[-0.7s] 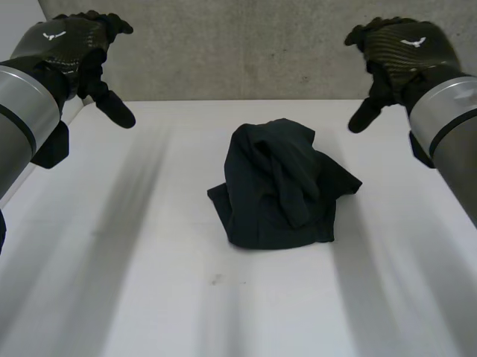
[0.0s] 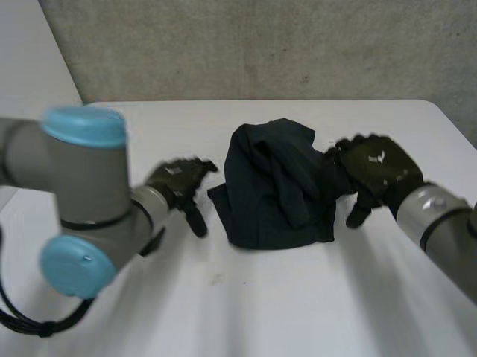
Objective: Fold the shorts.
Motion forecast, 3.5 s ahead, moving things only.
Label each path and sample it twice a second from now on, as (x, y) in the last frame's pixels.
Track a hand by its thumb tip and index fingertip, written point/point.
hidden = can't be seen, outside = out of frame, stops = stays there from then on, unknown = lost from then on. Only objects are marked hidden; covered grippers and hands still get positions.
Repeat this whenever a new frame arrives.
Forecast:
dark green shorts: (280, 186) (281, 183) (271, 181) (255, 178) (257, 215) (249, 205) (241, 195) (233, 184)
left black-gloved robot hand: (202, 233)/(215, 169) (228, 218)/(241, 170) (266, 211)/(279, 169) (314, 208)/(326, 165) (262, 182)/(278, 89) (219, 155)/(234, 84) (177, 129)/(191, 79) (135, 102)/(147, 74)
right black-gloved robot hand: (351, 224)/(327, 155) (356, 245)/(335, 176) (360, 252)/(340, 185) (363, 251)/(344, 184) (379, 219)/(364, 147) (367, 176)/(353, 119) (355, 133)/(341, 92) (343, 89)/(329, 65)

